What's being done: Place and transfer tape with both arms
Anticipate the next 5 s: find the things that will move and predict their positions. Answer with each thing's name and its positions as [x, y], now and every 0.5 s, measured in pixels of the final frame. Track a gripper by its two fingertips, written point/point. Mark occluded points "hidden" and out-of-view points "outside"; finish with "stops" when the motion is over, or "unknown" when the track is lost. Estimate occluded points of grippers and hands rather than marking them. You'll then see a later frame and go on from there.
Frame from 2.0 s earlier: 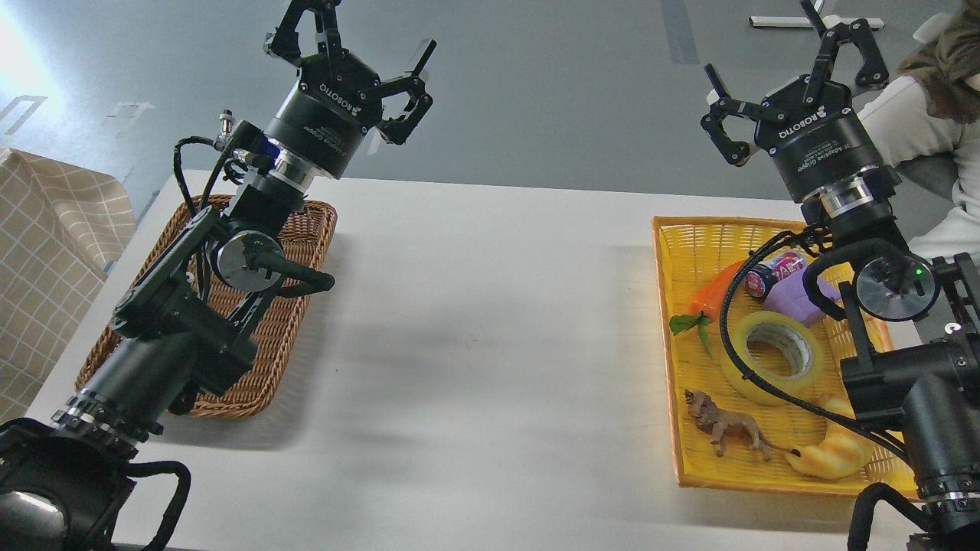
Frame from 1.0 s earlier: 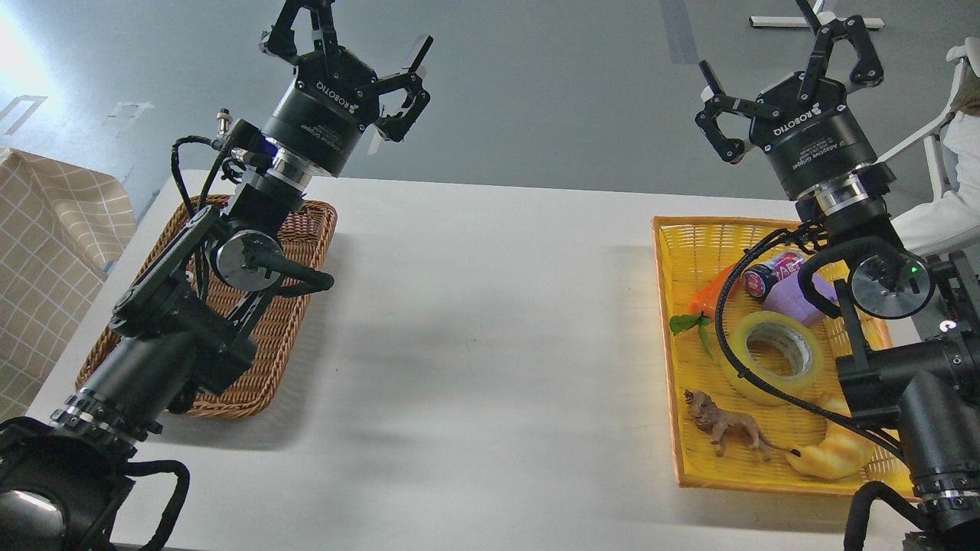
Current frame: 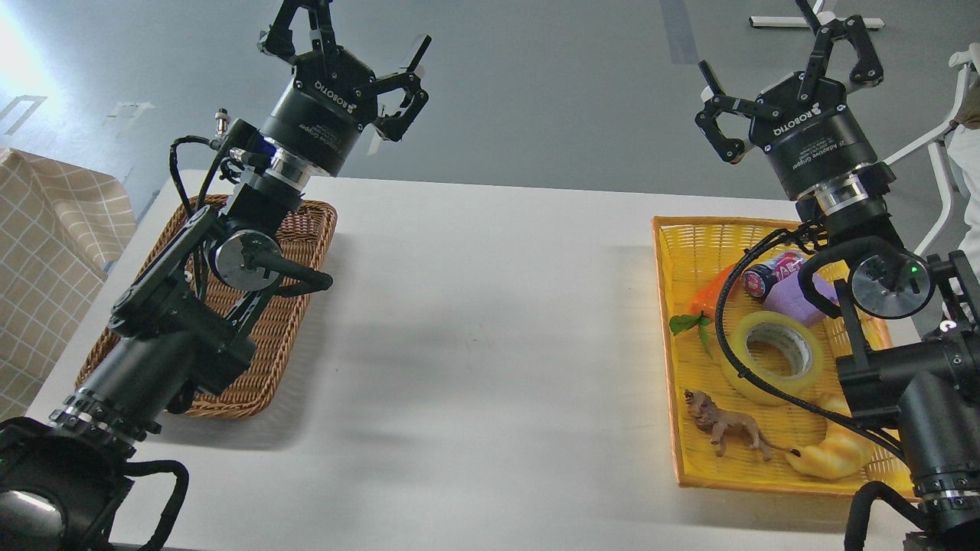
robot's right gripper: outside/[711, 58] outside/[711, 59] [800, 0]/[711, 60] outside/[712, 58] outside/[708, 57] outside/[724, 55] [790, 13]/[712, 82] [769, 45]/[712, 119] [730, 75]/[712, 145] [715, 122]/[725, 181] [733, 159]/[779, 186]

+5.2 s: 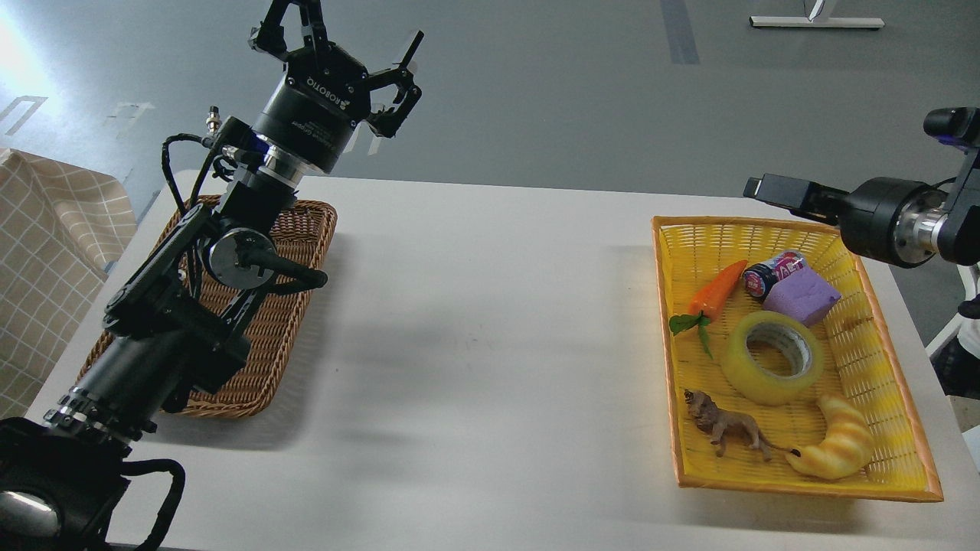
yellow tape roll: [770, 357] [770, 357] [770, 357] [770, 357] [770, 357] [770, 357] [770, 360] [775, 320] [738, 235] [641, 210] [539, 243]
robot's right gripper: [750, 192]/[804, 211] [803, 259]/[866, 270] [804, 320]/[867, 327] [798, 350]/[855, 353] [788, 351]/[833, 355] [780, 354]/[817, 358] [788, 360]/[804, 362] [799, 329]/[799, 329] [797, 211]/[797, 211] [672, 203]/[672, 203] [562, 237]/[562, 237]

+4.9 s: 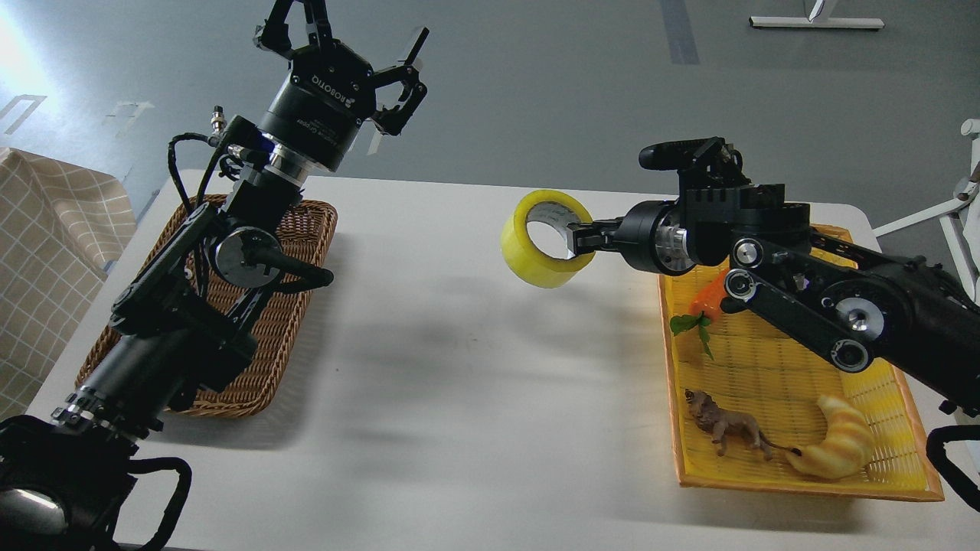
yellow tape roll: [548, 237] [498, 271] [491, 290] [506, 297] [503, 296] [501, 298] [504, 305] [502, 314] stops
robot's right gripper: [578, 232]/[578, 232] [523, 265]/[523, 265] [512, 285]/[512, 285] [531, 289]/[532, 289] [526, 289]/[528, 288] [522, 292]/[528, 291] [523, 298]/[534, 296] [516, 300]/[542, 295] [471, 279]/[527, 270] [468, 214]/[527, 205] [526, 101]/[583, 111]

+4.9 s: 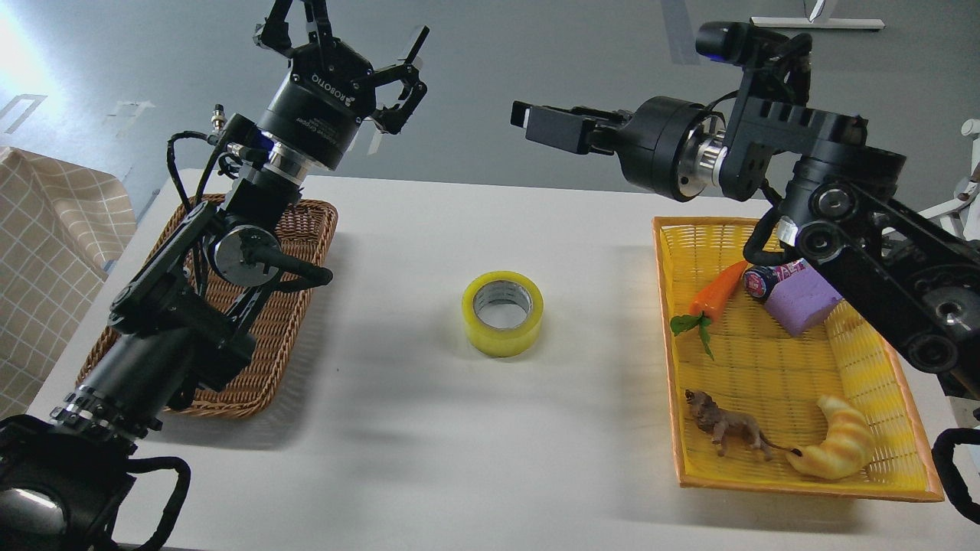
robot's left gripper: outside/[416, 23] outside/[418, 24] outside/[419, 23] outside/[420, 23] outside/[422, 22] outside/[414, 29] outside/[409, 34] outside/[424, 40] outside/[476, 64] [556, 112]/[519, 140] [559, 187]/[506, 179]
robot's right gripper: [518, 107]/[576, 115] outside/[684, 29] outside outside outside/[769, 7] outside/[728, 35] outside/[730, 39] outside/[729, 45] stops

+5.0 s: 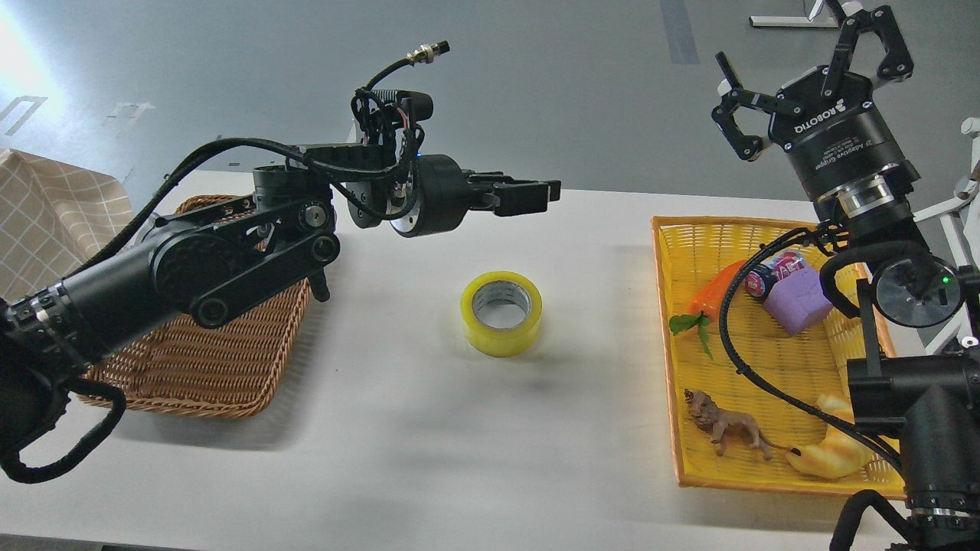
yellow tape roll: [502, 314] [502, 314] [502, 314] [502, 314] [495, 317] [492, 315] [497, 316] [502, 317] [461, 277] [385, 231] [308, 185]
robot's left gripper: [561, 184]/[509, 178] [540, 247]/[488, 231] [534, 280]/[483, 258] [532, 298]/[482, 275] [525, 300]/[479, 278] [520, 294]/[474, 272] [512, 292]/[471, 272] [486, 287]/[486, 287] [482, 264]/[482, 264] [406, 185]/[406, 185] [284, 158]/[284, 158]

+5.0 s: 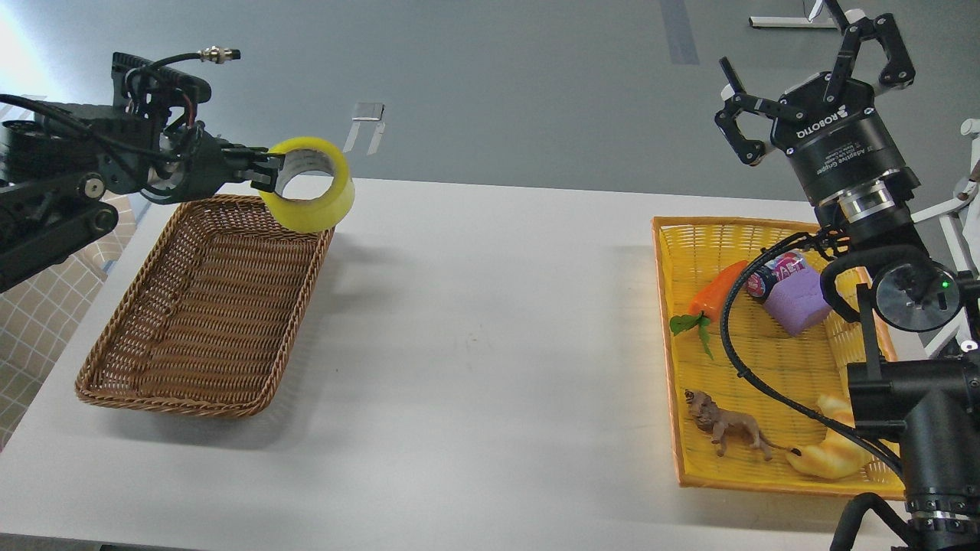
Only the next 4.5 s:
yellow tape roll: [306, 184] [237, 236] [225, 288] [224, 301] stops
robot's left gripper: [281, 158]/[281, 158] [203, 213]/[203, 213] [191, 265]/[191, 265] [191, 280]/[191, 280] [207, 284]/[171, 276] [222, 253]/[175, 248] [295, 32]/[264, 74] outside/[440, 18] outside/[470, 36] outside/[468, 35]
robot's right gripper: outside/[733, 53] outside/[730, 55] outside/[729, 58] [822, 5]/[729, 64] [823, 5]/[730, 63] [824, 3]/[730, 62] outside/[728, 57] outside/[697, 60] outside/[693, 36] outside/[657, 46]

